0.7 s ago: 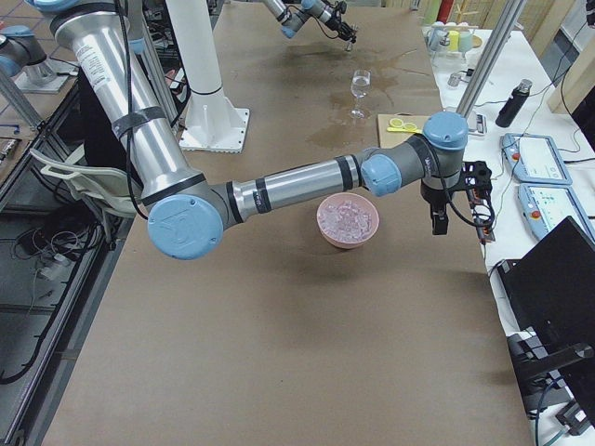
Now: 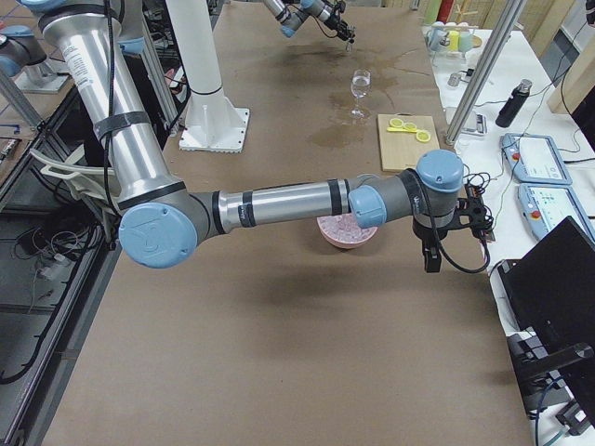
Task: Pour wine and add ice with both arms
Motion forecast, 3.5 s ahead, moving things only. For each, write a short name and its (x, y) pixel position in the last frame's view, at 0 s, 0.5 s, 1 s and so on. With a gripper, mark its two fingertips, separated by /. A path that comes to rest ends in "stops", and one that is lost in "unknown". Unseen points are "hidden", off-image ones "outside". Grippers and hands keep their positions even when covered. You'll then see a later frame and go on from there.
robot's left gripper: (357, 37)/(356, 42) (351, 33)/(349, 41) (349, 25)/(346, 32) (358, 14)/(357, 20) (372, 1)/(372, 6) outside outside outside
robot's right gripper: (424, 236)/(429, 268) (416, 260)/(421, 295) (414, 269)/(417, 305) (418, 266)/(422, 303) (430, 261)/(433, 300) (431, 264)/(433, 303) (425, 273)/(425, 313) (417, 272)/(416, 309)

